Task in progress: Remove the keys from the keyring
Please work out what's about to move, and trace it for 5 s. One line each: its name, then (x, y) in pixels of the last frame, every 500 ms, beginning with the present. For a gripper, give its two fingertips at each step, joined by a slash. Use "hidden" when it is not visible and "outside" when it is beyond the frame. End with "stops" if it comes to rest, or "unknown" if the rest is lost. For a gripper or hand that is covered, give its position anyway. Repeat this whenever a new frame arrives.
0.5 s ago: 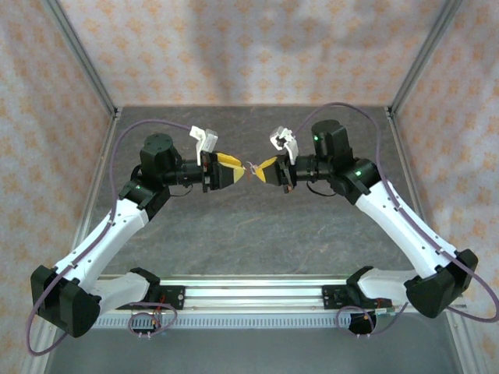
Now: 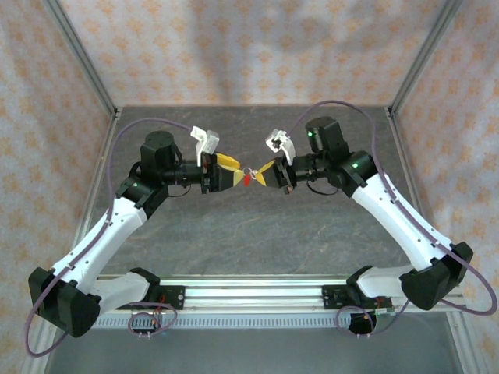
red key tag with ring: (247, 178) (247, 178) (248, 179) (247, 179) (242, 178) (238, 176) (235, 195) (231, 204) (227, 209) stops
silver key: (256, 175) (255, 175) (255, 176) (256, 177) (264, 180) (272, 183) (277, 186) (278, 188) (271, 190) (260, 195) (257, 203)
robot's left gripper: (240, 165)/(243, 173) (244, 168)/(246, 175) (246, 172)/(247, 172) (247, 169)/(247, 169) (248, 164)/(248, 164) (242, 168)/(242, 168) (232, 191)/(232, 191) (224, 192)/(230, 192) (213, 175)/(223, 176) (209, 182)/(220, 184) (208, 188)/(220, 191)
robot's right gripper: (257, 176)/(257, 176) (256, 179)/(256, 179) (256, 180)/(256, 180) (257, 179)/(257, 178) (259, 183)/(259, 182) (270, 185)/(270, 185) (281, 187)/(281, 187) (281, 190)/(281, 189) (272, 189)/(272, 189) (260, 196)/(260, 196) (255, 202)/(257, 202)

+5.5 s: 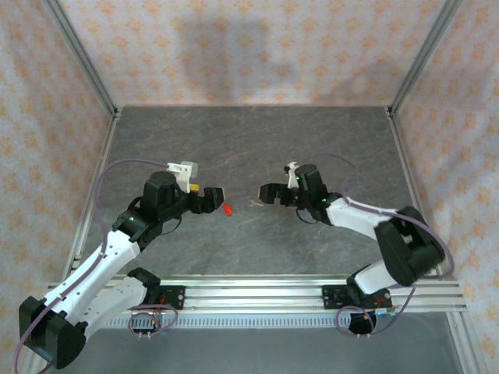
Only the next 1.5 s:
robot's left gripper: (199, 187)/(222, 190) (164, 186)/(194, 184) (136, 177)/(166, 171) (145, 182)/(172, 178)
robot's right gripper: (261, 192)/(282, 193) (305, 169)/(334, 172) (346, 166)/(375, 175) (343, 173)/(370, 181)

